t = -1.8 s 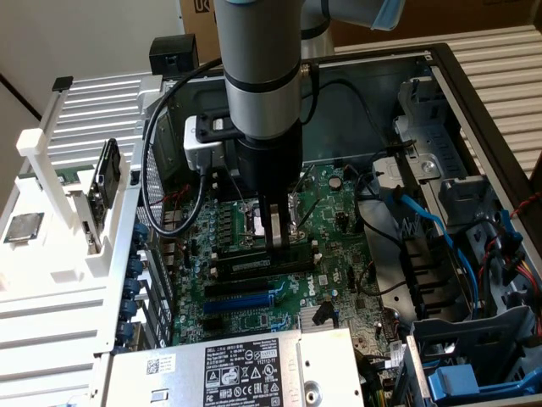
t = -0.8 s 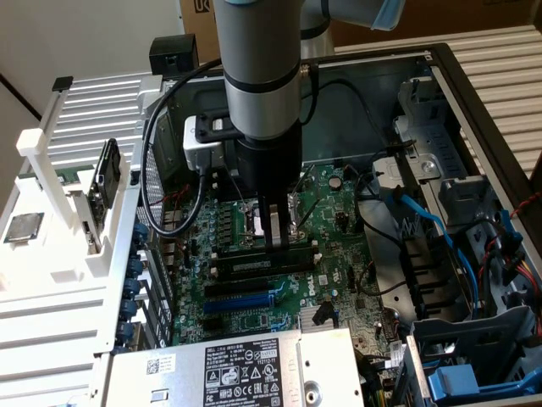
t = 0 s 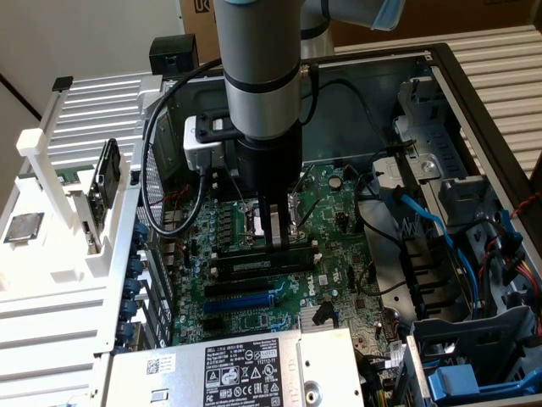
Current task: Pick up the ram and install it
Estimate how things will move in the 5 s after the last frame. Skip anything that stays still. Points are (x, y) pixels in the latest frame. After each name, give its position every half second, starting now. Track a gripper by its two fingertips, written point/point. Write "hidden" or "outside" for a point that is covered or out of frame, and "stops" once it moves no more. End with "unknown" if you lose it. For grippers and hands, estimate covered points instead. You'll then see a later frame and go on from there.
black robot gripper: (279, 263)/(277, 250) (278, 261)/(276, 248) (277, 259)/(275, 246) (276, 257)/(274, 244) (274, 254)/(272, 242) (274, 254)/(272, 241) stops

